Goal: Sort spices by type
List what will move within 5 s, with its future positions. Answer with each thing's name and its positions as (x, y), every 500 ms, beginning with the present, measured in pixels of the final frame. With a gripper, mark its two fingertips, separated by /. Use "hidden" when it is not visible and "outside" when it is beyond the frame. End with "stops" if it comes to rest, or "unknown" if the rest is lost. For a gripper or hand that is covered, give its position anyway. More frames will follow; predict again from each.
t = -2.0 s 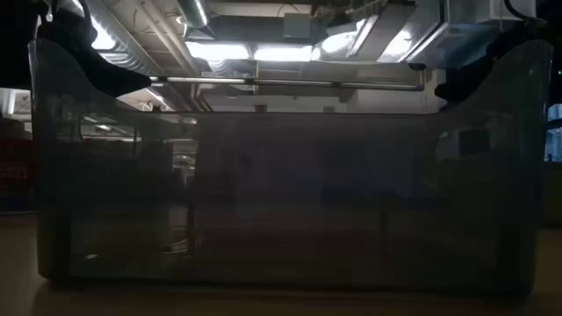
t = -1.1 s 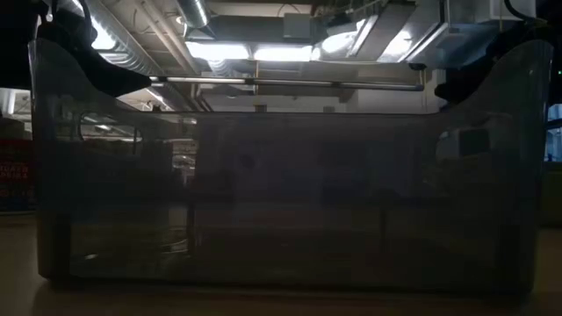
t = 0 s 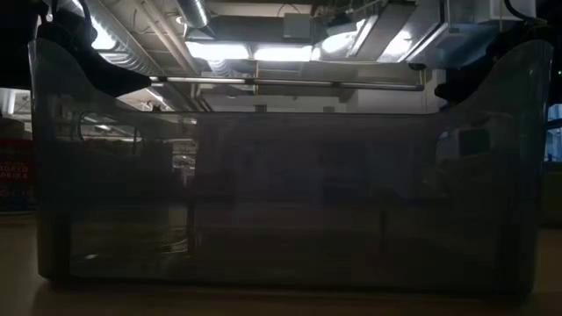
left gripper: (151, 81)/(149, 84) (151, 81)/(149, 84) (151, 81)/(149, 84) (151, 80)/(149, 83) (149, 43)/(147, 47) (166, 28)/(164, 32) (180, 29)/(177, 31) (177, 54)/(174, 56) (169, 85)/(166, 85) (164, 101)/(160, 100) (157, 114)/(155, 114)
right gripper: (435, 90)/(436, 93) (435, 90)/(436, 93) (435, 90)/(436, 93) (435, 90)/(436, 93) (431, 80)/(432, 83) (431, 72)/(432, 75) (430, 75)/(431, 79) (430, 78)/(431, 81) (436, 53)/(436, 57) (425, 37)/(426, 41) (403, 40)/(404, 44)

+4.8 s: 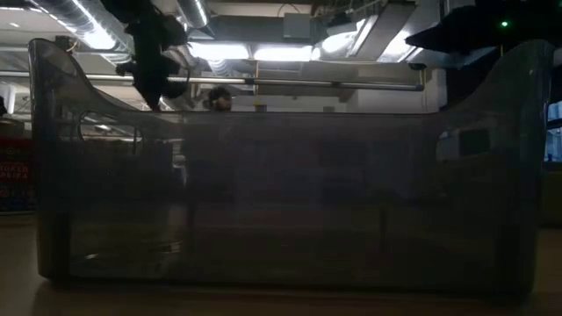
left gripper: (159, 112)/(155, 112) (154, 118)/(156, 118) (150, 124)/(157, 123) (145, 135)/(161, 133) (143, 146)/(166, 142) (144, 157)/(167, 153) (144, 168)/(167, 164) (145, 176)/(167, 172) (143, 178)/(166, 174) (144, 183)/(164, 179) (147, 187)/(161, 184)
right gripper: (405, 39)/(406, 43) (399, 42)/(400, 45) (394, 44)/(395, 47) (390, 45)/(391, 48) stops

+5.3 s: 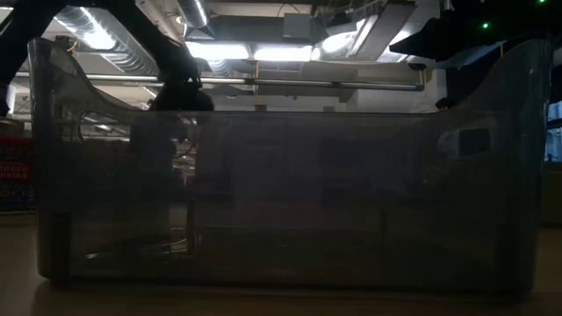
left gripper: (149, 188)/(160, 186) (156, 177)/(165, 176) (165, 163)/(173, 161) (173, 148)/(180, 146) (198, 133)/(205, 132) (231, 122)/(237, 120) (236, 117)/(241, 115) (229, 120)/(236, 118) (205, 134)/(215, 131) (166, 149)/(182, 145) (154, 159)/(172, 154)

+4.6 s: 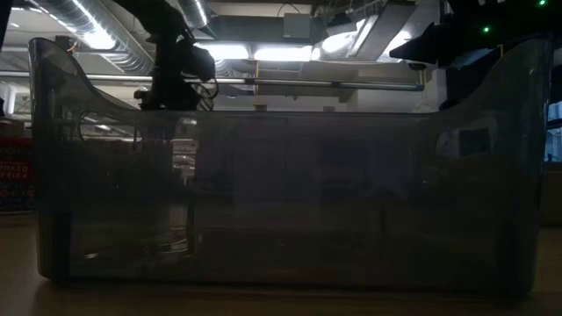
small spice bottle: hidden hidden hidden hidden hidden hidden hidden (255, 114) (265, 110) (273, 104) (276, 107)
left gripper: (158, 152)/(176, 147) (153, 161)/(172, 156) (148, 169)/(168, 165) (150, 176)/(165, 172) (161, 169)/(174, 165) (174, 158)/(186, 154) (218, 126)/(230, 122) (244, 115)/(256, 110) (251, 110)/(263, 107) (257, 103)/(270, 101) (262, 107)/(274, 107)

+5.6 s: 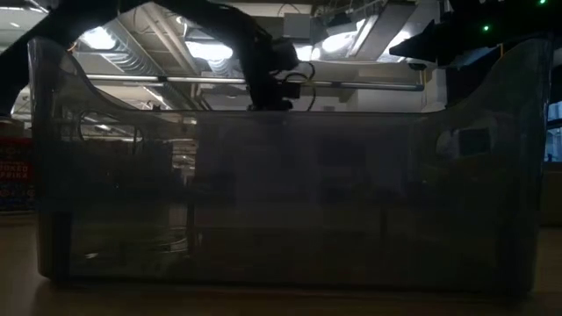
left gripper: (266, 147)/(278, 147) (272, 162)/(284, 161) (273, 163)/(285, 163) (273, 167)/(285, 166) (277, 177)/(289, 176) (276, 177)/(293, 176) (276, 177)/(295, 175) (277, 158)/(293, 156) (274, 121)/(286, 117) (249, 85)/(259, 80) (211, 72)/(221, 67)

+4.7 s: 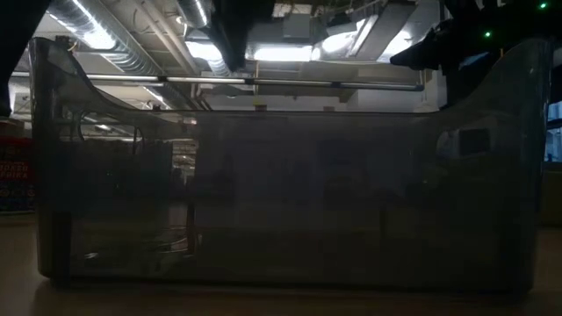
left gripper: (234, 72)/(243, 67) (196, 72)/(206, 68) (158, 71)/(169, 69) (124, 92)/(135, 91) (88, 115)/(101, 115) (54, 132)/(73, 132) (27, 139)/(57, 141) (19, 141)/(51, 144) (20, 142)/(50, 145) (35, 136)/(60, 139) (35, 132)/(60, 135)

